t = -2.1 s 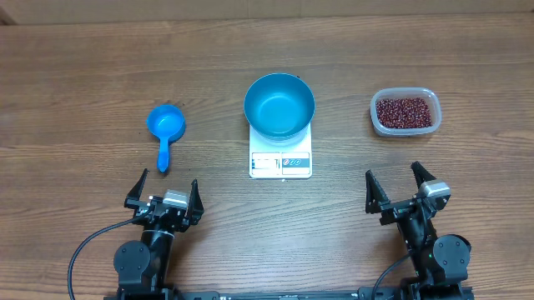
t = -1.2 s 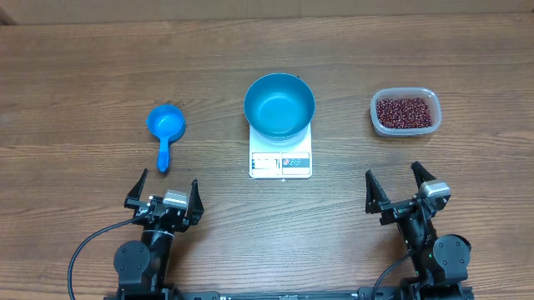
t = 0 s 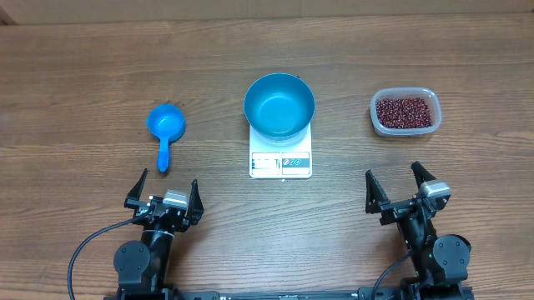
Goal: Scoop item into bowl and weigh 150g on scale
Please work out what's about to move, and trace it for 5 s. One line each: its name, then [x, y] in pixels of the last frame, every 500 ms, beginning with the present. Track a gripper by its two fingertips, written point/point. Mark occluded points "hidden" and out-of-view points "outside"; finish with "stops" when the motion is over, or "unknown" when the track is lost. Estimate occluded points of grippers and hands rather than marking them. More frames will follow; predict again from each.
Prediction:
robot's left gripper: [148, 171]/[194, 181] [148, 171]/[194, 181] [148, 172]/[194, 180] [146, 172]/[192, 176] [140, 151]/[189, 156] [149, 120]/[194, 120] [154, 114]/[195, 112] [127, 124]/[167, 115] [123, 126]/[154, 116] [135, 129]/[155, 121] [151, 125]/[160, 122]

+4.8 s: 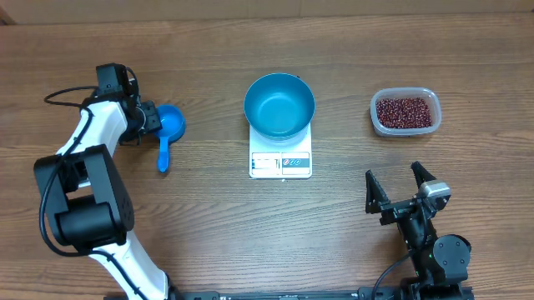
blue measuring scoop: [165, 131] [171, 125] [172, 117] [186, 108] [210, 112] [233, 117] [252, 120] [256, 120] [261, 120] [265, 121] [268, 121]
robot's left gripper: [142, 128]/[158, 122] [157, 122]/[157, 122] [150, 114]/[150, 114] [185, 123]/[185, 122] [233, 135]/[233, 135] [230, 135]/[230, 134] [230, 133]/[230, 132] [236, 134]/[237, 134] [245, 137]/[245, 137] [248, 138]/[249, 138] [252, 139]/[252, 139]
robot's right gripper: [370, 172]/[412, 164] [370, 172]/[412, 164] [370, 172]/[412, 164] [370, 172]/[412, 164] [370, 172]/[412, 164] [359, 180]/[390, 164] [346, 168]/[372, 153] [328, 120]/[349, 125] [295, 119]/[308, 126] [291, 120]/[303, 127] [286, 124]/[293, 128]

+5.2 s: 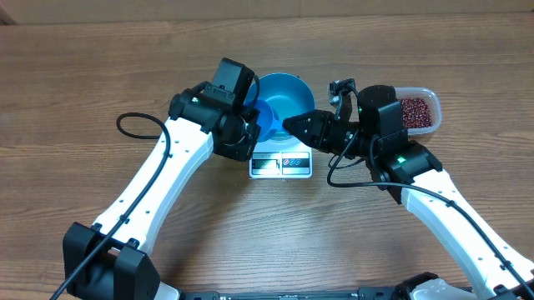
blue measuring scoop: [270, 122] [274, 123] [276, 124] [279, 125] [282, 127] [304, 124] [342, 127] [373, 115] [380, 121] [382, 118] [390, 109]
robot's left gripper: [254, 140]/[254, 140] [261, 142]/[261, 141] [263, 142]/[263, 142] [261, 152]/[267, 132] [253, 161]/[268, 121] [231, 138]/[259, 107] [247, 116]/[281, 105] [248, 102]/[283, 97] [267, 107]/[303, 106] [262, 104]/[300, 104] [261, 103]/[300, 103]
robot's right gripper: [287, 124]/[293, 127] [287, 124]/[292, 127] [288, 124]/[292, 126] [291, 125]/[291, 125] [294, 128]/[294, 128] [316, 124]/[316, 124] [354, 129]/[354, 129] [384, 118]/[384, 118] [391, 125]/[391, 125] [393, 119]/[393, 119] [400, 113]/[400, 113]

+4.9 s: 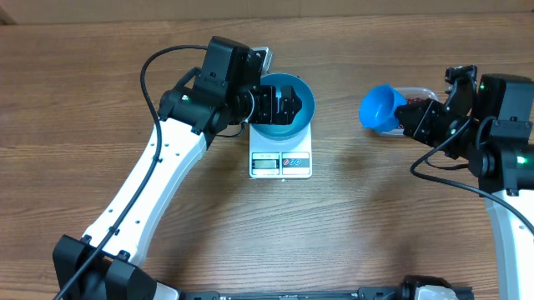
blue measuring scoop: [390, 109] [394, 109] [397, 109] [399, 109] [403, 105] [417, 104] [428, 102] stops
robot's left gripper: [261, 104]/[300, 104] [263, 97]/[301, 98] [263, 97]/[301, 98] [263, 96]/[302, 97] [263, 96]/[301, 96] [258, 94]/[298, 94] [251, 96]/[291, 96] [254, 108]/[281, 109] [291, 143]/[291, 143] [292, 155]/[292, 155] [303, 165]/[303, 165]
robot's right gripper: [399, 113]/[399, 113] [401, 112]/[401, 112] [403, 113]/[403, 113] [405, 112]/[405, 112] [408, 108]/[408, 108] [421, 108]/[421, 108] [428, 107]/[428, 107] stops

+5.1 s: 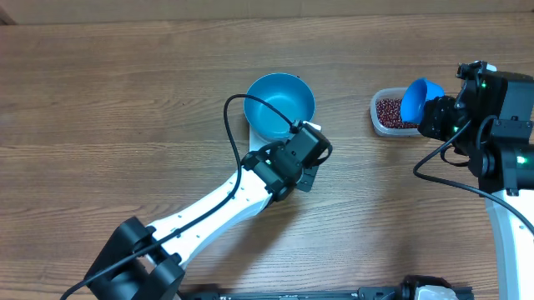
robot's left gripper: [298, 164]/[299, 164] [294, 159]/[294, 159] [286, 159]/[286, 159] stops

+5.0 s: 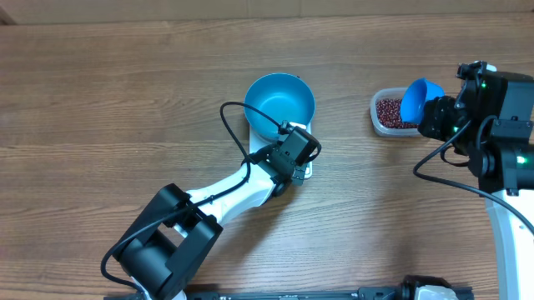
robot's left gripper: [287, 160]/[287, 160] [290, 162]/[290, 162] [310, 145]/[310, 145] [266, 144]/[266, 144] [238, 151]/[238, 151] [228, 162]/[228, 162] [230, 169]/[230, 169] [230, 171]/[230, 171] [231, 173]/[231, 173] [231, 172]/[232, 173] [236, 173]/[236, 173]

